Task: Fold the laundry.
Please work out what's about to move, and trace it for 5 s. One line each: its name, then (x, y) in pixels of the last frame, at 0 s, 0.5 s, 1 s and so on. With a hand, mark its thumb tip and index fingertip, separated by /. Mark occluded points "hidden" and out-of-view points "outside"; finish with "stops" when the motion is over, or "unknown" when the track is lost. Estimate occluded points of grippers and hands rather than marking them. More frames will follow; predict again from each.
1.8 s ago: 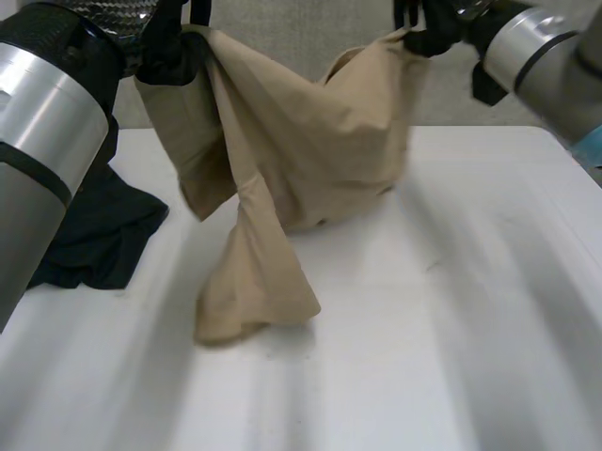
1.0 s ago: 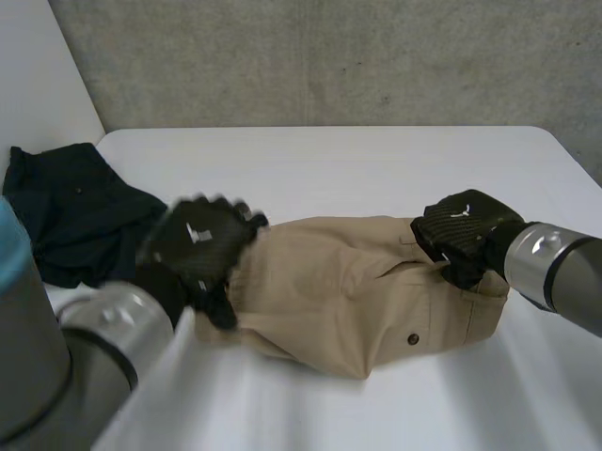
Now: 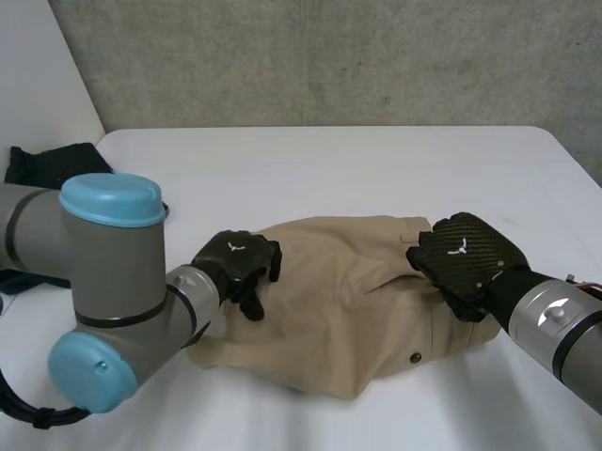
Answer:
khaki shorts: (340, 303) (337, 300) (335, 297) (325, 234) (316, 168) (310, 188) (304, 230) (299, 266) (299, 273) (299, 273) (315, 301)
left black-gloved robot hand: (256, 316)/(274, 278) (247, 282)/(259, 255) (241, 256)/(247, 236) (186, 175)/(192, 150) (195, 68)/(199, 52) (199, 134)/(208, 114) (198, 243)/(214, 215) (197, 335)/(219, 296) (197, 340)/(217, 299) (198, 340)/(216, 302) (176, 395)/(196, 364)
right black-gloved robot hand: (453, 304)/(422, 270) (469, 328)/(431, 272) (474, 327)/(443, 273) (524, 201)/(500, 162) (466, 81)/(450, 53) (440, 137)/(424, 110) (430, 235)/(410, 207) (423, 318)/(399, 289) (423, 330)/(401, 300) (424, 332)/(402, 303) (450, 365)/(421, 338)

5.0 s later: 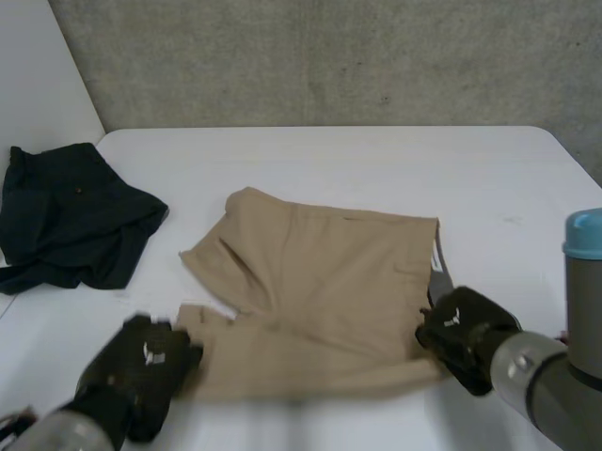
khaki shorts: (315, 301) (318, 312) (334, 261) (339, 257) (348, 259) (357, 261) (348, 261) (340, 273) (334, 286) stops
left black-gloved robot hand: (176, 395)/(196, 364) (190, 362)/(221, 319) (229, 193)/(239, 172) (250, 197)/(266, 145) (233, 238)/(252, 177) (206, 288)/(227, 224) (201, 270)/(220, 196) (253, 281)/(267, 209) (304, 296)/(316, 226) (298, 290)/(322, 216) (301, 272)/(342, 185)
right black-gloved robot hand: (450, 365)/(421, 338) (445, 355)/(418, 331) (432, 233)/(414, 206) (451, 210)/(430, 149) (473, 234)/(456, 184) (496, 271)/(485, 241) (317, 282)/(302, 261) (329, 287)/(308, 244) (380, 289)/(353, 222) (394, 293)/(365, 224) (390, 317)/(373, 248)

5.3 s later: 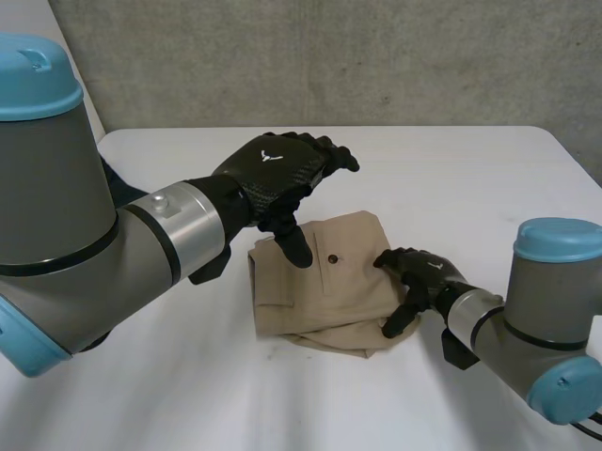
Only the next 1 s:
khaki shorts: (332, 286) (376, 247) (420, 209)
right black-gloved robot hand: (388, 332)/(377, 263) (429, 264)/(420, 215) (469, 197)/(462, 167)

